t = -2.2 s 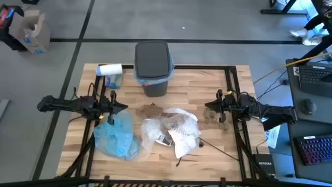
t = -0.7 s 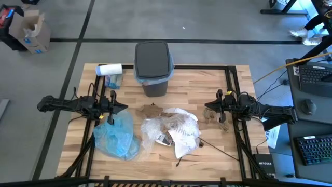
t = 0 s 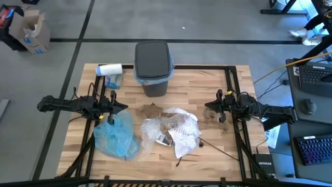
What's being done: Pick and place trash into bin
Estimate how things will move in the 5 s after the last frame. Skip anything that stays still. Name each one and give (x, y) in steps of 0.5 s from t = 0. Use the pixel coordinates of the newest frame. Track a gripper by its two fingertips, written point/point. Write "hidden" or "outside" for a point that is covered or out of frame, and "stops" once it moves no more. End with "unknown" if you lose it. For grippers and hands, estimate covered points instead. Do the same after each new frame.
robot's left gripper: (129, 107)/(129, 107) (129, 106)/(129, 106) (123, 99)/(123, 99) (122, 91)/(122, 92) (121, 89)/(121, 89) (121, 89)/(121, 90) (121, 89)/(121, 89) (121, 89)/(121, 89) (129, 89)/(129, 89) (142, 89)/(142, 89) (143, 85)/(143, 85)
robot's right gripper: (205, 105)/(205, 105) (205, 103)/(205, 103) (215, 85)/(215, 85) (190, 77)/(191, 77) (161, 72)/(161, 71) (158, 74)/(158, 74) (157, 69)/(157, 68) (164, 74)/(164, 63) (161, 79)/(160, 69) (160, 77)/(159, 73) (159, 79)/(159, 75)

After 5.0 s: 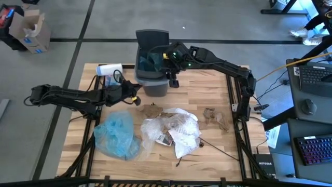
gray bin with blue liner: (154, 71) (151, 70) (150, 70) (152, 70) (152, 72) (152, 73) (152, 72) (149, 70) (146, 69) stops
dark gray swing lid: (153, 55) (151, 53) (150, 54) (153, 51) (153, 53) (153, 53) (152, 52) (149, 51) (160, 52) (189, 51) (208, 56)
robot's left gripper: (143, 85)/(143, 85) (143, 87)/(143, 87) (144, 91)/(144, 91) (145, 91)/(145, 92) (142, 89)/(142, 90) (138, 84)/(143, 90) (141, 83)/(147, 90) (141, 83)/(146, 89) (140, 84)/(145, 89) (136, 85)/(141, 91) (136, 85)/(141, 91)
robot's right gripper: (159, 79)/(159, 75) (157, 78)/(157, 74) (157, 81)/(156, 77) (158, 77)/(158, 73) (159, 78)/(158, 74) (159, 78)/(158, 74) (157, 79)/(156, 75) (157, 75)/(156, 71) (161, 74)/(160, 70) (191, 74)/(191, 70) (200, 78)/(202, 75)

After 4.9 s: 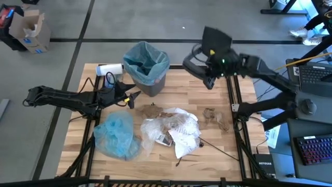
gray bin with blue liner: (147, 69) (147, 69) (147, 69) (147, 69) (147, 69) (143, 72) (141, 73) stops
dark gray swing lid: (208, 54) (208, 65) (208, 77) (205, 81) stops
crumpled brown paper strip: (216, 118) (216, 118) (216, 118) (216, 118) (216, 118) (216, 118) (216, 118) (216, 118) (218, 118) (214, 110) (184, 89)
robot's left gripper: (136, 85)/(141, 91) (136, 85)/(141, 91) (136, 85)/(141, 91) (136, 85)/(141, 91) (135, 86)/(140, 92) (133, 89)/(138, 94) (132, 97)/(135, 102) (134, 99)/(138, 104) (134, 99)/(138, 104) (135, 99)/(138, 105) (133, 95)/(136, 101)
robot's right gripper: (200, 76)/(202, 73) (195, 84)/(197, 83) (195, 87)/(199, 84) (186, 78)/(192, 72) (172, 68)/(178, 61) (160, 79)/(163, 70) (181, 97)/(181, 88) (208, 114)/(213, 108) (208, 118)/(214, 113) (210, 114)/(211, 114) (179, 84)/(179, 84)

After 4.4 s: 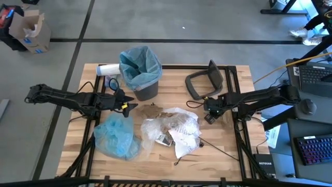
gray bin with blue liner: (141, 73) (141, 73) (141, 73) (141, 73) (141, 73) (141, 73) (141, 73) (143, 74) (141, 75) (136, 76) (131, 79)
crumpled brown paper strip: (220, 114) (190, 93) (160, 72) (130, 51) (134, 57) (137, 62) (141, 69) (142, 74) (142, 73) (136, 76) (131, 79)
robot's left gripper: (135, 99)/(138, 104) (134, 98)/(137, 104) (125, 80)/(128, 87) (116, 66)/(121, 74) (122, 59)/(128, 67) (127, 53)/(133, 60) (140, 65)/(145, 72) (141, 74)/(146, 80) (138, 61)/(143, 68) (130, 72)/(134, 80) (130, 100)/(131, 108)
robot's right gripper: (212, 116)/(213, 115) (184, 92)/(184, 92) (155, 55)/(155, 55) (135, 48)/(135, 48) (140, 60)/(143, 52) (155, 64)/(157, 55) (161, 68)/(162, 60) (160, 68)/(162, 59) (160, 68)/(162, 59) (181, 80)/(181, 71) (183, 91)/(184, 83)

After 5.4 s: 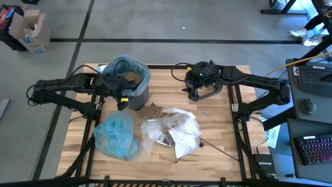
gray bin with blue liner: (129, 82) (129, 82) (132, 78) (136, 74) (140, 71) (143, 68) stops
crumpled brown paper strip: (128, 80) (128, 79) (132, 75) (137, 71) (142, 66) (144, 64) stops
small bluish scrap: (206, 112) (206, 112) (206, 112) (206, 112) (206, 112) hidden hidden hidden (167, 65) (156, 59) hidden
robot's left gripper: (131, 87)/(134, 96) (115, 87)/(119, 94) (107, 105)/(113, 111) (122, 92)/(128, 98) (133, 83)/(139, 88) (136, 88)/(141, 94) (137, 90)/(142, 96) (137, 90)/(142, 96) (137, 86)/(142, 93) (133, 83)/(137, 91) (132, 84)/(136, 91)
robot's right gripper: (182, 90)/(184, 82) (184, 91)/(186, 84) (175, 87)/(178, 79) (166, 83)/(169, 76) (179, 91)/(181, 83) (202, 113)/(205, 106) (204, 114)/(207, 110) (204, 112)/(204, 111) (174, 80)/(174, 79) (153, 53)/(153, 53) (151, 59)/(155, 52)

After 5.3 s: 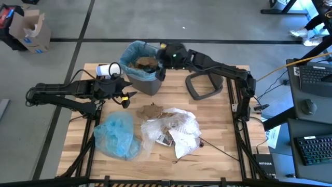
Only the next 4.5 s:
clear bubble wrap: (179, 124) (179, 124) (179, 124) (179, 124) (179, 124) (179, 124) (179, 124) (179, 123) (177, 119) (175, 106)
robot's left gripper: (132, 84)/(136, 92) (134, 68)/(139, 75) (144, 62)/(150, 68) (141, 57)/(148, 62) (137, 60)/(143, 67) (133, 92)/(135, 100) (134, 97)/(136, 105) (134, 98)/(136, 106) (134, 98)/(136, 106) (135, 95)/(137, 103)
robot's right gripper: (151, 66)/(155, 58) (149, 73)/(151, 63) (147, 74)/(148, 63) (147, 74)/(148, 63) (156, 73)/(158, 62) (179, 84)/(180, 75) (185, 113)/(185, 105) (182, 126)/(181, 117) (182, 122)/(182, 121) (176, 102)/(176, 102)

